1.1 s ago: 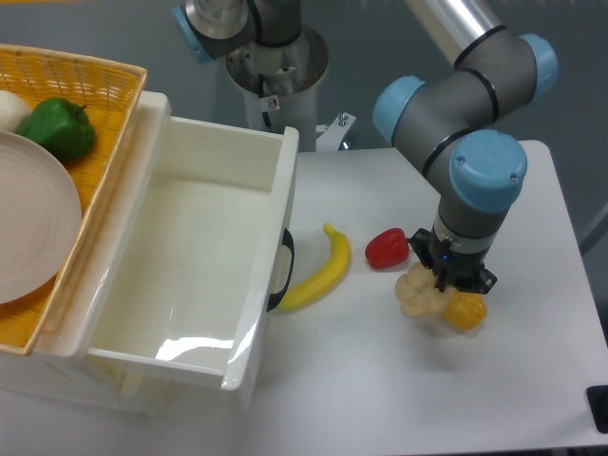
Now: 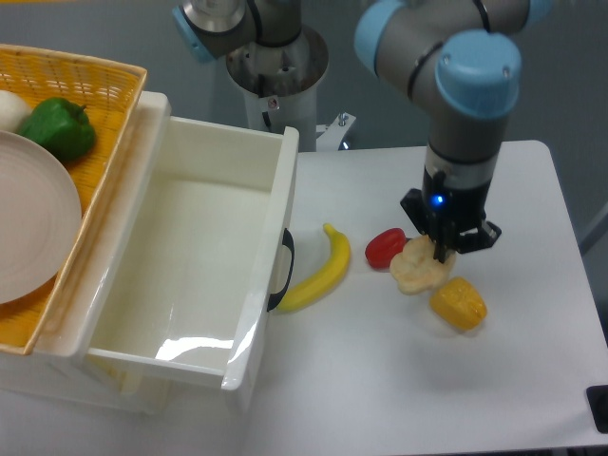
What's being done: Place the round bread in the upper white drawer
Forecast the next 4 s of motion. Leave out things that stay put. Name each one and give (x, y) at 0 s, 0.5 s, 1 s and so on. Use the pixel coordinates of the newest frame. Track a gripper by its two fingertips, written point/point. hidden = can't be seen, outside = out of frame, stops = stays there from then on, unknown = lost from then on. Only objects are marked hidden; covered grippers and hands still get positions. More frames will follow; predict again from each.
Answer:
round bread: (422, 264) (380, 245) (297, 239) (230, 240) (221, 268) (229, 299) (229, 293) stops
gripper: (442, 256)/(442, 256) (399, 235)/(399, 235) (317, 226)/(317, 226) (243, 230)/(237, 227) (247, 238)/(192, 208) (238, 237)/(182, 206) (300, 236)/(245, 211) (422, 221)/(364, 199) (471, 242)/(422, 212)

